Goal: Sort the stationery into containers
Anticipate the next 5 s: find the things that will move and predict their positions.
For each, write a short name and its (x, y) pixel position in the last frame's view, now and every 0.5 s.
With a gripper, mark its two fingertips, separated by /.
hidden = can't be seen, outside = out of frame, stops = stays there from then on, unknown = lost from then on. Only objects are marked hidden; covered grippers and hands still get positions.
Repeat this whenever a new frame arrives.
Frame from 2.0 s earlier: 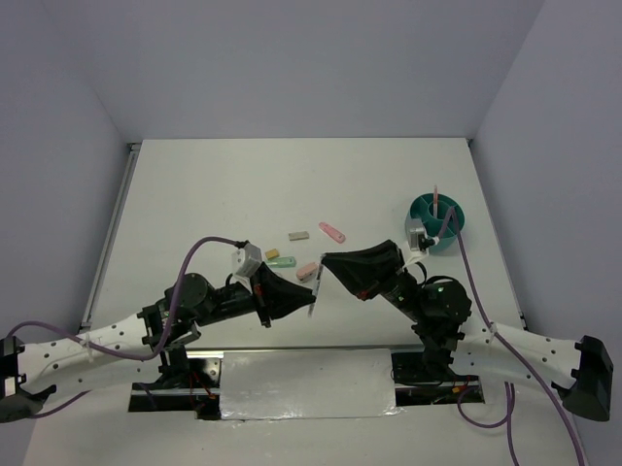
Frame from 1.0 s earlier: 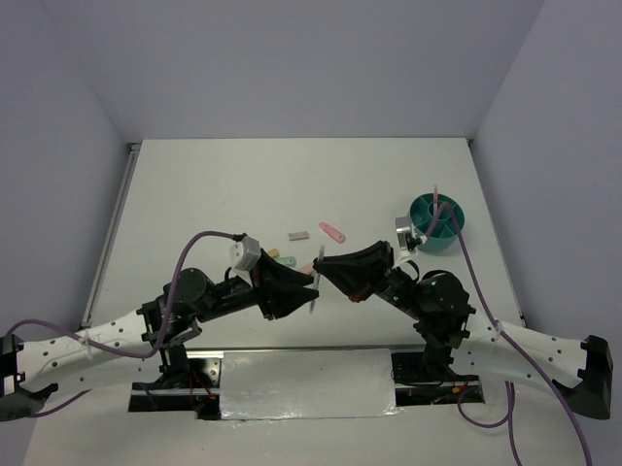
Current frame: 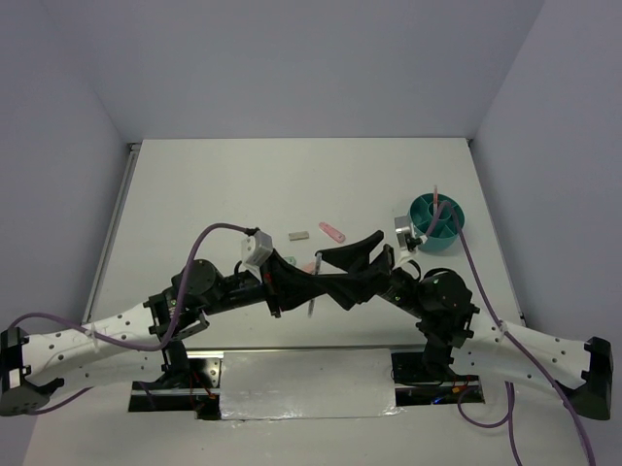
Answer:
blue-grey pen: (315, 284) (315, 286) (315, 286) (306, 288) (294, 290) (294, 285) (296, 279) (309, 267) (358, 228) (426, 215) hidden
robot's left gripper: (325, 284)/(326, 287) (326, 287)/(327, 290) (326, 287)/(327, 291) (319, 291)/(320, 294) (304, 288)/(304, 291) (298, 284)/(298, 287) (305, 277)/(306, 280) (307, 276)/(308, 279) (274, 231)/(298, 252) (224, 265)/(255, 277) (226, 266)/(257, 280)
robot's right gripper: (312, 274)/(316, 252) (309, 257)/(311, 250) (307, 256)/(307, 256) (302, 266)/(302, 265) (291, 263)/(291, 261) (285, 259)/(285, 257) (292, 269)/(300, 254) (288, 267)/(290, 262) (346, 215)/(348, 214) (448, 193)/(450, 193) (463, 193)/(464, 194)

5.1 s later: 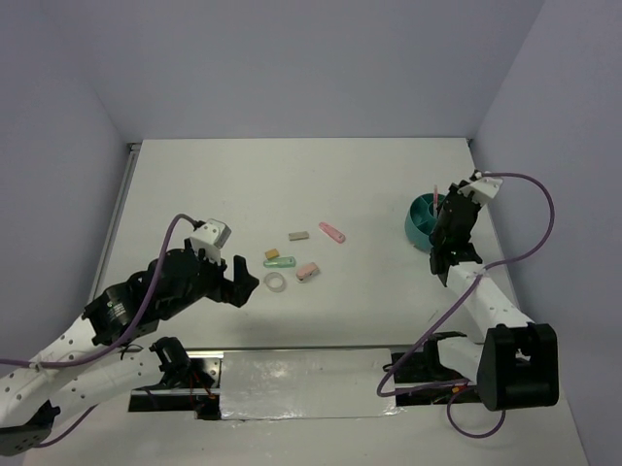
robot's left gripper: (226, 266)/(257, 280) (226, 266)/(257, 280) (226, 266)/(257, 280) (212, 263)/(246, 271) (198, 261)/(234, 264) (205, 262)/(240, 267) stops
robot's right gripper: (463, 190)/(464, 191) (472, 175)/(473, 176) (452, 181)/(469, 192) (403, 172)/(430, 177) (319, 237)/(337, 223) (316, 231)/(331, 217) (326, 234)/(335, 226) (324, 235)/(334, 225) (319, 234)/(326, 226) (321, 231)/(325, 227) (350, 181)/(356, 178)

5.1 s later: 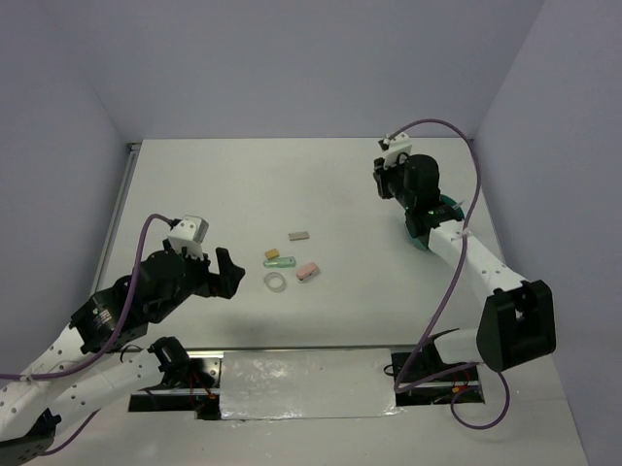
green highlighter: (280, 262) (280, 262) (280, 262) (280, 262) (280, 262) (280, 262) (280, 262) (279, 262) (278, 262) (291, 256) (344, 234)
robot's left gripper: (210, 261)/(243, 269) (212, 262)/(245, 271) (211, 262)/(244, 272) (212, 264)/(244, 274) (211, 264)/(243, 274) (195, 262)/(229, 266) (197, 262)/(232, 267) stops
robot's right gripper: (375, 173)/(381, 171) (415, 172)/(422, 172) (420, 180)/(427, 181) (420, 193)/(428, 194) (408, 186)/(424, 188) (291, 233)/(305, 217) (276, 260)/(281, 246) (280, 268)/(284, 254) (277, 267)/(280, 258) (277, 263)/(280, 257) (350, 178)/(358, 176)

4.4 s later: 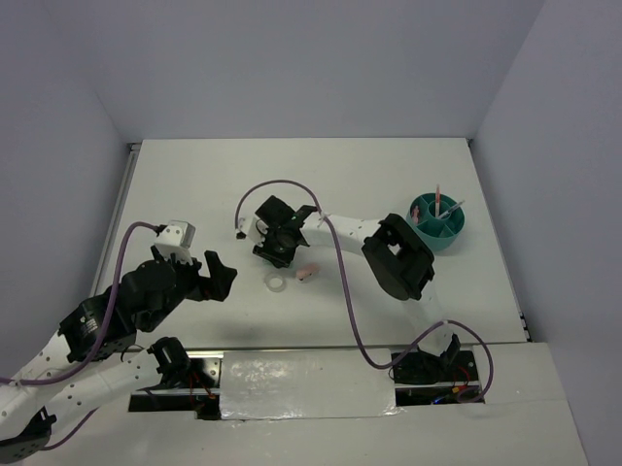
green highlighter: (278, 262) (331, 239) (384, 217) (419, 204) (417, 209) (416, 214) hidden hidden (416, 214) stops
clear tape roll: (275, 282) (275, 282) (275, 282) (275, 282) (275, 282) (275, 282) (275, 282) (275, 282) (275, 282) (275, 282) (267, 297)
robot's left gripper: (201, 263)/(235, 269) (201, 263)/(234, 269) (202, 263)/(236, 269) (204, 262)/(237, 269) (204, 262)/(237, 269) (204, 262)/(237, 269) (199, 263)/(236, 262) (248, 259)/(279, 262) (255, 249)/(281, 251) (271, 248)/(272, 248) (273, 232)/(273, 232)
robot's right gripper: (277, 266)/(279, 259) (303, 202)/(308, 197) (412, 187)/(421, 188) (417, 195)/(425, 196) (417, 203)/(425, 204) (412, 196)/(430, 198) (331, 220)/(353, 210) (338, 244)/(360, 236) (339, 248)/(360, 239) (335, 249)/(356, 241) (334, 237)/(355, 235)

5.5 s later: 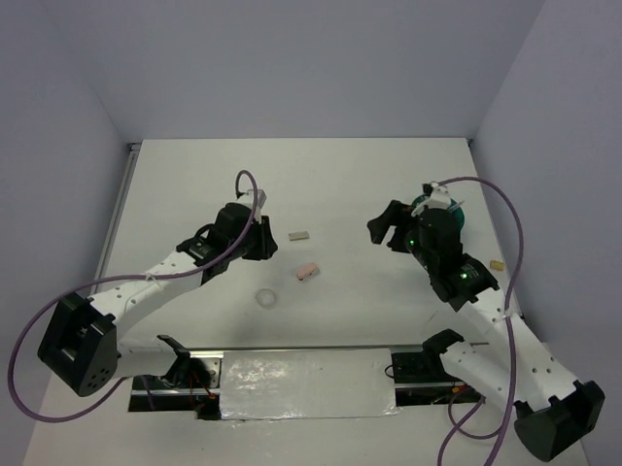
robot's left gripper: (266, 245)/(276, 246) (257, 251)/(287, 255) (208, 260)/(242, 264) (203, 263)/(237, 269) (202, 264)/(235, 270) (202, 265)/(235, 273) (203, 266)/(235, 276) (207, 266)/(238, 278) (208, 267)/(238, 281) stops
robot's right gripper: (369, 222)/(395, 228) (412, 225)/(440, 242) (482, 239)/(494, 271) (494, 241)/(498, 271) (497, 249)/(506, 275) (492, 247)/(503, 271) (492, 251)/(502, 270) (489, 252)/(499, 270) (491, 257)/(500, 270) (493, 263)/(498, 269) (485, 256)/(489, 260)

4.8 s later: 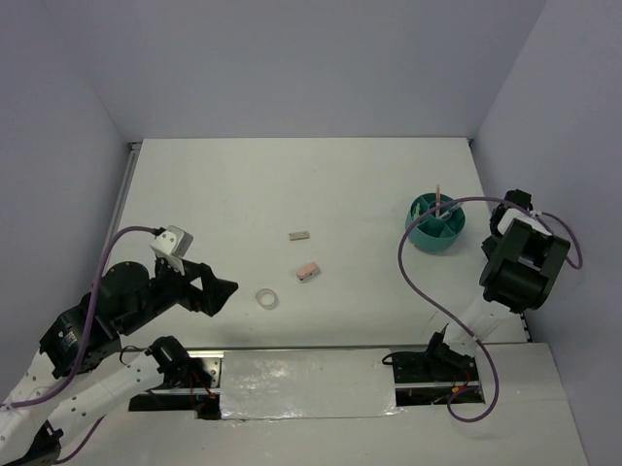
robot's left gripper: (208, 268)/(237, 283) (208, 268)/(237, 284) (208, 268)/(237, 284) (206, 268)/(234, 284) (206, 268)/(234, 284) (207, 268)/(235, 284) (198, 264)/(229, 273) stops
robot's right gripper: (492, 263)/(496, 268) (492, 241)/(496, 247) (450, 228)/(452, 234) (436, 225)/(438, 231) (435, 225)/(437, 233) (433, 212)/(438, 229) (339, 181)/(367, 192) (279, 230)/(306, 222) (291, 240)/(317, 233) (288, 242)/(312, 236) (292, 241)/(309, 237)

